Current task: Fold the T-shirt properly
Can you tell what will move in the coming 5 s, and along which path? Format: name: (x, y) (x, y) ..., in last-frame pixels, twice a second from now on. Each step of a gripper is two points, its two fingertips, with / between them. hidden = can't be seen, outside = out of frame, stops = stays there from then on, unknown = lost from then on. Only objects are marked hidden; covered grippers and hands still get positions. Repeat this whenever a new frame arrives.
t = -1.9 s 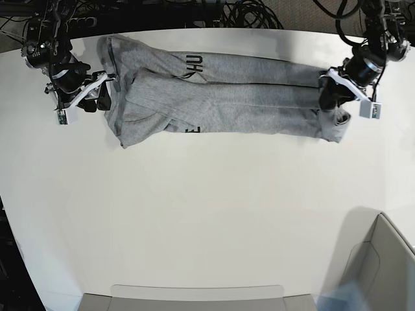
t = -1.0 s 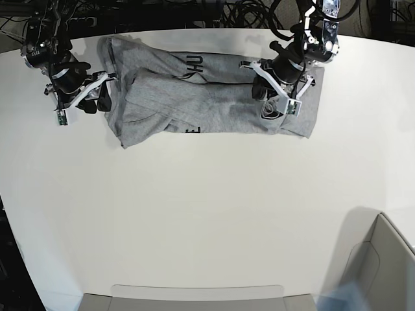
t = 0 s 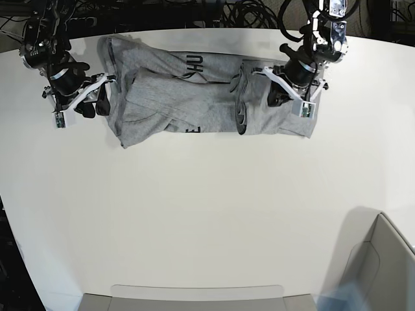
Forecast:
grey printed T-shirt: (206, 93) (206, 93) (206, 93) (206, 93) (207, 93) (202, 97) (193, 104) (184, 110) (187, 111) (198, 109) (209, 107)
robot's left gripper: (266, 100)/(266, 100) (265, 95)/(265, 95) (265, 94)/(264, 94) (265, 94)/(265, 94) (265, 94)/(264, 94) (265, 93)/(264, 93) (259, 102)/(259, 102) (266, 101)/(265, 101) (272, 101)/(272, 101) (275, 98)/(274, 98) (275, 95)/(275, 95)
robot's right gripper: (105, 113)/(92, 114) (97, 114)/(85, 113) (108, 94)/(97, 92) (126, 97)/(116, 95) (151, 103)/(141, 100) (134, 109)/(132, 108) (77, 126)/(74, 126) (131, 139)/(128, 141) (171, 136)/(168, 138) (208, 127)/(205, 129) (238, 114)/(228, 126)

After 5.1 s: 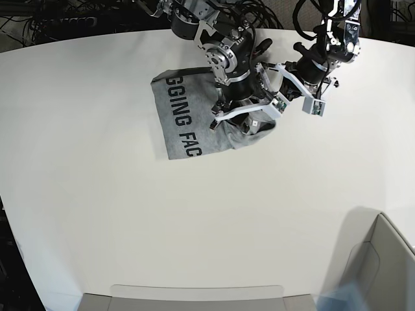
grey printed T-shirt: (211, 107) (211, 107) (211, 107) (211, 107) (215, 107) (230, 113) (257, 123) (257, 123) (259, 126) (264, 138) (265, 140)
robot's left gripper: (276, 94)/(275, 94) (276, 94)/(275, 94) (308, 99)/(307, 99) (297, 124)/(296, 124) (228, 105)/(228, 105) (261, 119)/(261, 119) (268, 154)/(268, 154) (261, 139)/(260, 139) (234, 88)/(233, 88) (263, 88)/(263, 88) (269, 125)/(269, 125)
robot's right gripper: (248, 120)/(238, 131) (256, 114)/(246, 126) (266, 138)/(256, 150) (194, 187)/(184, 192) (152, 165)/(152, 165) (156, 137)/(156, 137) (210, 102)/(209, 103) (193, 140)/(193, 140) (198, 138)/(198, 139) (220, 110)/(220, 110) (160, 145)/(159, 145)

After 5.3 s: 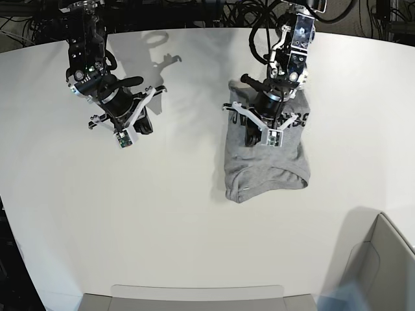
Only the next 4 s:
grey printed T-shirt: (266, 140) (293, 150) (328, 149) stops
robot's left gripper: (246, 139)/(245, 139) (283, 131)/(283, 131) (321, 132)/(321, 132) (327, 153)/(327, 153) (320, 57)/(320, 57) outside outside outside outside
robot's right gripper: (146, 131)/(146, 132) (147, 131)/(147, 131) (148, 132)/(148, 132) (143, 135)/(143, 135) (132, 55)/(131, 55) outside outside outside outside

